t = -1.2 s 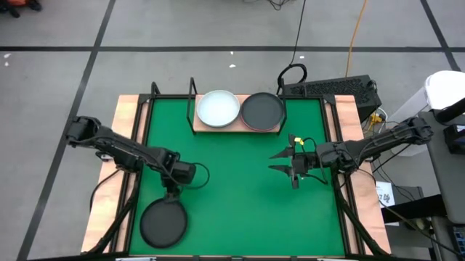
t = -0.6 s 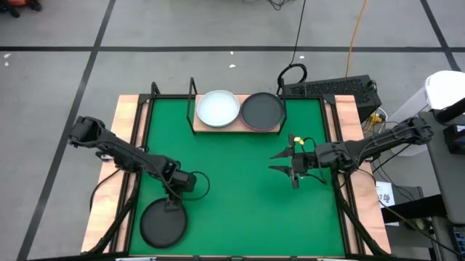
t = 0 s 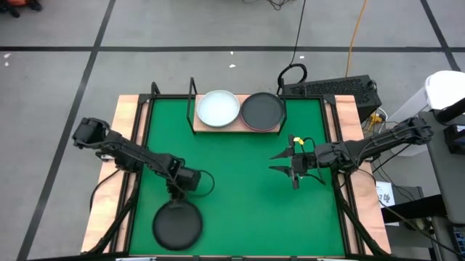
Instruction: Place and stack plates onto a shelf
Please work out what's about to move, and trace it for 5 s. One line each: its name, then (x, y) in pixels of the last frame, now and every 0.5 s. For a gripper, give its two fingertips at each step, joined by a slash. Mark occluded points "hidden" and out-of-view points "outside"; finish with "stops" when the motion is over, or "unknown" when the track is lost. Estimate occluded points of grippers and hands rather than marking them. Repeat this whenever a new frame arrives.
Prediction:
black plate: (177, 225) (193, 177) (210, 128) (220, 103) (221, 111) stops
robot's left gripper: (180, 205)/(180, 205) (206, 153)/(206, 153) (203, 85)/(203, 85) (206, 90)/(207, 92) (204, 80)/(210, 85) (195, 83)/(197, 87) (187, 110)/(187, 110) (188, 123)/(188, 123) (187, 130)/(187, 130) (189, 133)/(189, 133) (189, 133)/(189, 133)
robot's right gripper: (269, 166)/(269, 159) (269, 166)/(269, 159) (269, 166)/(269, 159) (269, 166)/(269, 159) (270, 164)/(269, 157) (290, 153)/(290, 145) (301, 151)/(301, 144) (295, 155)/(295, 149) (292, 156)/(292, 155) stops

